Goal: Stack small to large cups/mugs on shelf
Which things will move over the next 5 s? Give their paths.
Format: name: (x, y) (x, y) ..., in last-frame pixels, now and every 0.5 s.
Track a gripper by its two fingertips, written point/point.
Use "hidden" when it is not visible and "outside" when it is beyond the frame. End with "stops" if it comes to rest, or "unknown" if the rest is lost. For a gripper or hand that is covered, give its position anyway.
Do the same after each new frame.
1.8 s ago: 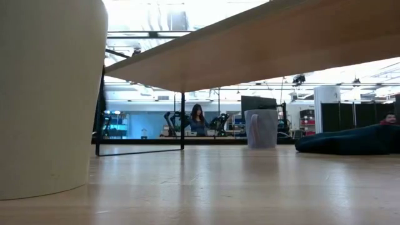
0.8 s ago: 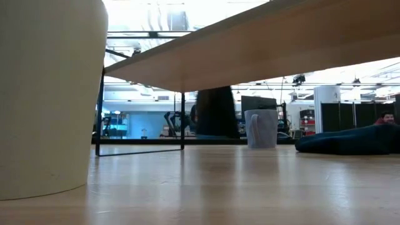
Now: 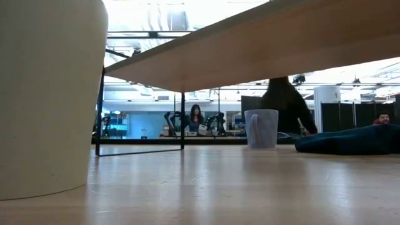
blue patterned tumbler: hidden hidden hidden hidden (152, 13) (157, 17) (161, 20) (163, 21) (163, 21) (166, 22) (166, 22)
left gripper: outside outside outside outside outside (154, 6)/(157, 3) (157, 7)/(159, 4) (159, 7)/(161, 4) (157, 4)/(164, 2) (163, 9)/(152, 6) (141, 6)/(156, 4)
right gripper: outside outside outside outside outside outside (217, 16)/(215, 11) (206, 31)/(204, 27) (198, 35)/(195, 32) stops

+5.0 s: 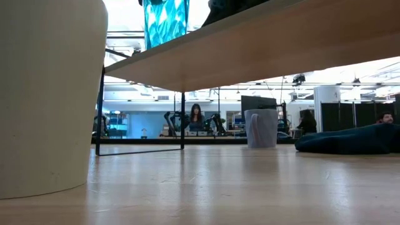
cream cup: (39, 95) (39, 95) (39, 95) (39, 95) (39, 95) (39, 95) (39, 95) (44, 81) (142, 16) (181, 2) (199, 6)
right gripper: (198, 35)/(196, 32) (203, 34)/(201, 31) (224, 30)/(221, 26) outside outside outside outside outside outside outside outside

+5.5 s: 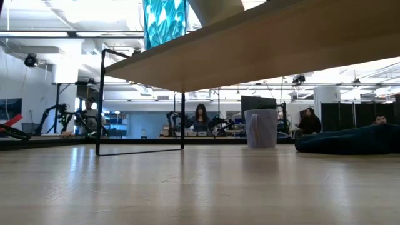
cream cup: (217, 9) (213, 12) (209, 14) (210, 15) (210, 17) (210, 17) (210, 17) (215, 15) (211, 17) stops
right gripper: outside outside (251, 26)/(248, 22) (251, 26)/(248, 22) (251, 26)/(248, 22) (251, 26)/(248, 22) (251, 26)/(248, 22) (249, 27)/(245, 24) (246, 27)/(242, 24) (247, 19)/(236, 0) (258, 25)/(248, 14)

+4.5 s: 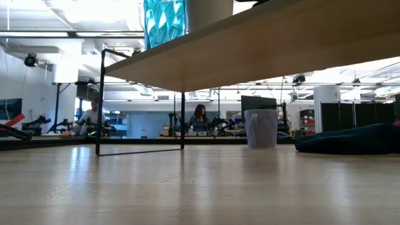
left gripper: outside outside outside outside outside outside (67, 16)/(69, 1) (68, 18)/(70, 2) (69, 20)/(71, 4) (72, 22)/(75, 6) (77, 23)/(80, 8)
right gripper: (247, 19)/(236, 0) (258, 25)/(248, 14) outside outside outside (279, 102)/(272, 99) (274, 112)/(267, 112) (275, 114)/(269, 114) (276, 117)/(272, 116) outside outside

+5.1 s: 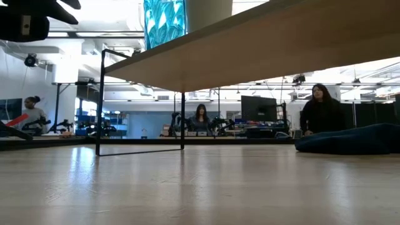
lavender mug: hidden (281, 11) (276, 12) (272, 13) (269, 13) stops
left gripper: (78, 23)/(81, 8) (83, 47)/(87, 35) (88, 55)/(93, 44) (91, 55)/(97, 45) (94, 58)/(100, 48) (97, 61)/(102, 52) (100, 60)/(106, 50) (115, 30)/(119, 19) (123, 0)/(125, 0) outside outside

